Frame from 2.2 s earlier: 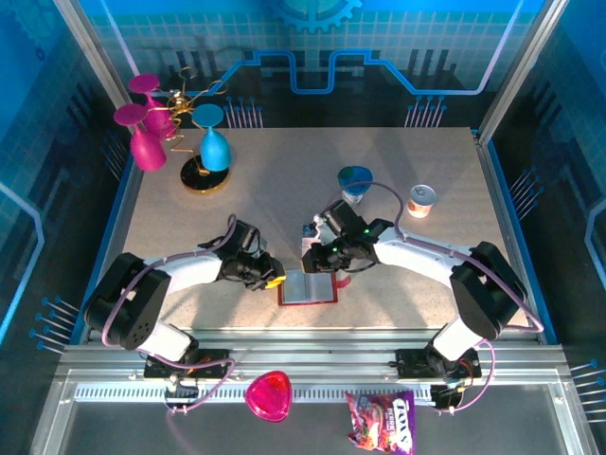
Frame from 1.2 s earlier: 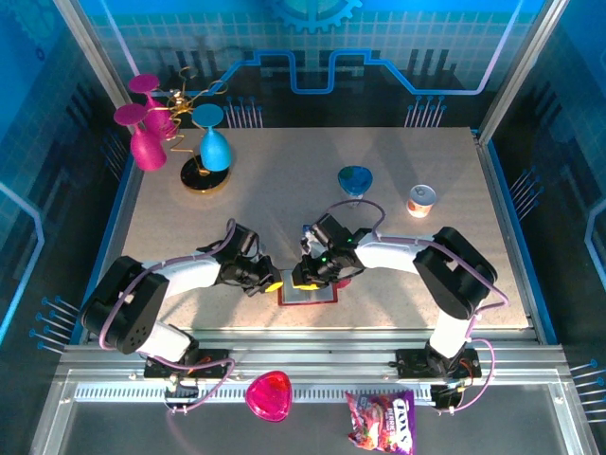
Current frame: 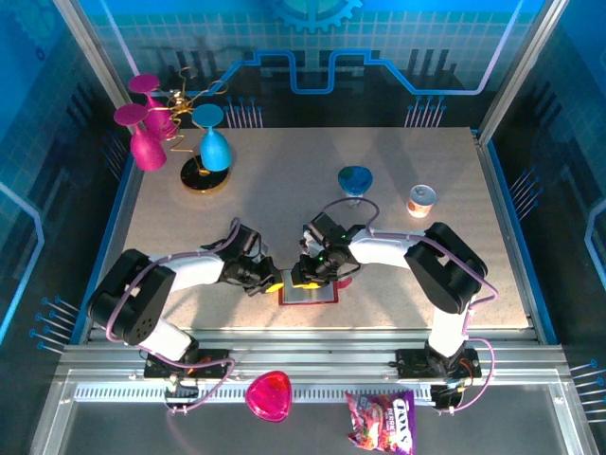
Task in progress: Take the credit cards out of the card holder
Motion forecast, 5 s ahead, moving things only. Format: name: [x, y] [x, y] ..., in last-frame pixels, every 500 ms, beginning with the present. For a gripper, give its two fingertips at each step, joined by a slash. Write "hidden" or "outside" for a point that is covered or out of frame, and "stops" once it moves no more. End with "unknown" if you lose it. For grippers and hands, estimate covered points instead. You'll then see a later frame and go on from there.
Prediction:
robot's left gripper: [281, 285]/[282, 284] [282, 283]/[283, 282] [280, 281]/[283, 280] [287, 280]/[292, 277] [286, 281]/[290, 278] [284, 284]/[286, 283] [283, 286]/[284, 285] [282, 286]/[284, 285] [283, 280]/[288, 277] [288, 282]/[294, 278] [290, 283]/[296, 278]

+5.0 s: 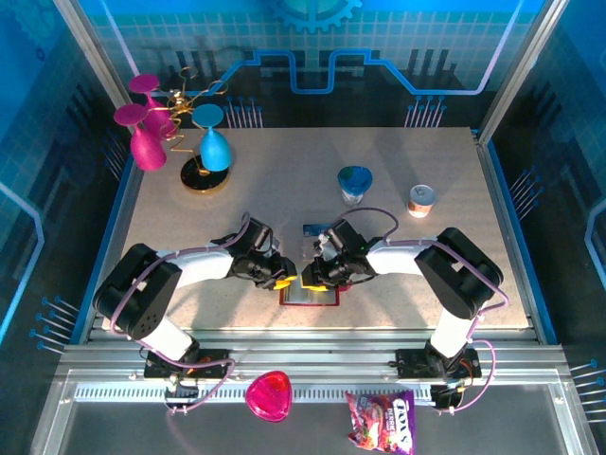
robot's left gripper: [289, 283]/[296, 278] [293, 283]/[299, 279] [294, 283]/[301, 279] [304, 280]/[311, 276] [313, 283]/[316, 281] [320, 280]/[326, 277] [323, 275]/[330, 270] [307, 273]/[313, 269] [294, 285]/[300, 280] stops
robot's right gripper: [303, 285]/[310, 287] [303, 285]/[310, 287] [306, 282]/[314, 284] [329, 266]/[337, 269] [337, 272]/[345, 275] [340, 271]/[347, 274] [341, 271]/[349, 274] [332, 277]/[340, 280] [310, 283]/[319, 285] [303, 286]/[311, 288] [301, 287]/[308, 289]

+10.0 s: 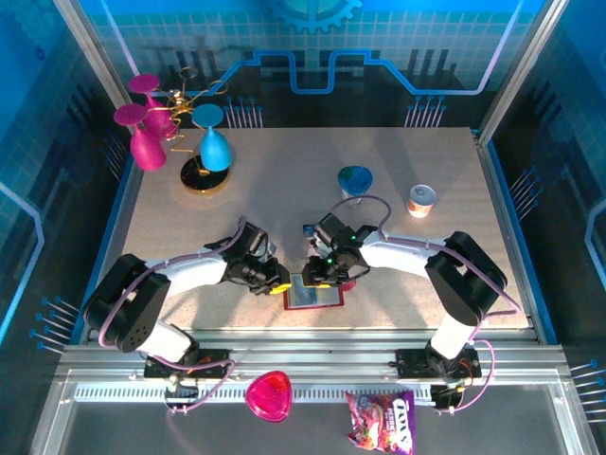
blue credit card: [305, 290] [305, 290] [305, 290] [306, 290] [307, 290] [307, 290] [307, 290] [307, 290] [308, 289] [313, 288] [318, 287]
robot's right gripper: [307, 285]/[317, 285] [306, 286]/[316, 288] [303, 287]/[312, 289] [305, 287]/[314, 289] [307, 281]/[315, 283] [312, 285]/[319, 287] [312, 288]/[317, 289] [314, 289]/[316, 290] [316, 288]/[316, 288] [323, 286]/[323, 286] [331, 285]/[331, 285]

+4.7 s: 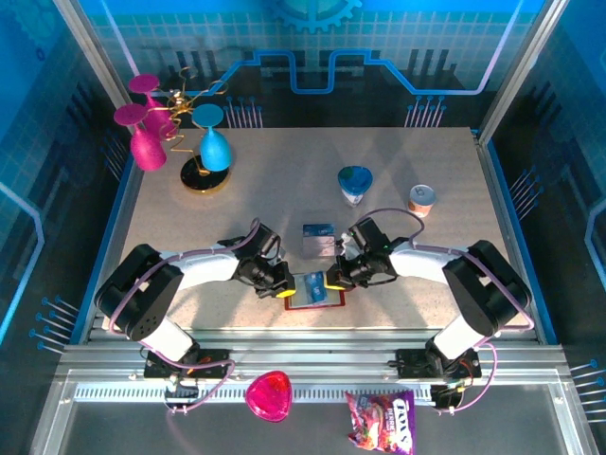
blue credit card: [316, 287] [320, 287] [323, 286] [323, 285] [322, 284] [321, 281] [326, 267] [325, 243] [329, 227] [325, 226] [319, 223]
robot's left gripper: [292, 293]/[294, 292] [292, 293]/[294, 292] [292, 292]/[294, 292] [292, 292]/[294, 292] [292, 292]/[294, 292] [292, 291]/[294, 290] [291, 290]/[294, 289] [292, 278]/[297, 275] [281, 260]/[286, 256] [272, 263]/[278, 259] [269, 260]/[275, 257]
robot's right gripper: [326, 285]/[327, 285] [333, 286]/[333, 286] [334, 284]/[334, 284] [328, 283]/[330, 284] [326, 284]/[328, 285] [328, 280]/[328, 280] [333, 266]/[333, 266] [332, 241]/[332, 241] [336, 224]/[336, 224] [329, 222]/[329, 222] [322, 218]/[322, 218]

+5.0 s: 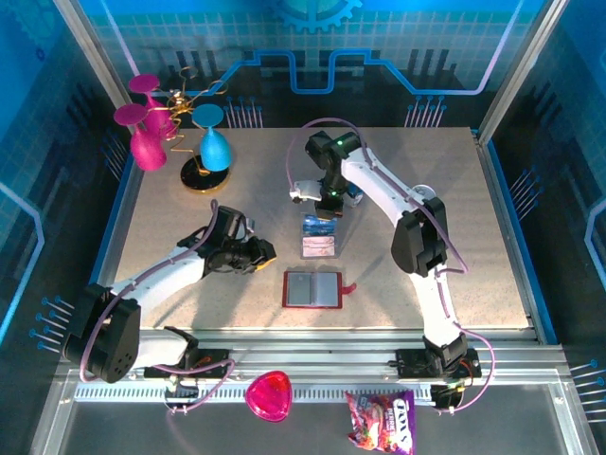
robot's left gripper: [269, 261]/[275, 257] [268, 261]/[274, 257] [272, 261]/[277, 257] [278, 269]/[282, 266] [284, 285]/[287, 283] [285, 292]/[286, 291] [284, 294]/[285, 294] [284, 294]/[285, 294] [284, 294]/[285, 294] [284, 294]/[285, 293] [286, 286]/[289, 284]
robot's right gripper: [322, 218]/[322, 218] [322, 226]/[323, 225] [323, 228]/[324, 223] [314, 244]/[317, 239] [311, 252]/[314, 251] [302, 272]/[305, 272] [294, 284]/[300, 284] [293, 290]/[302, 290] stops

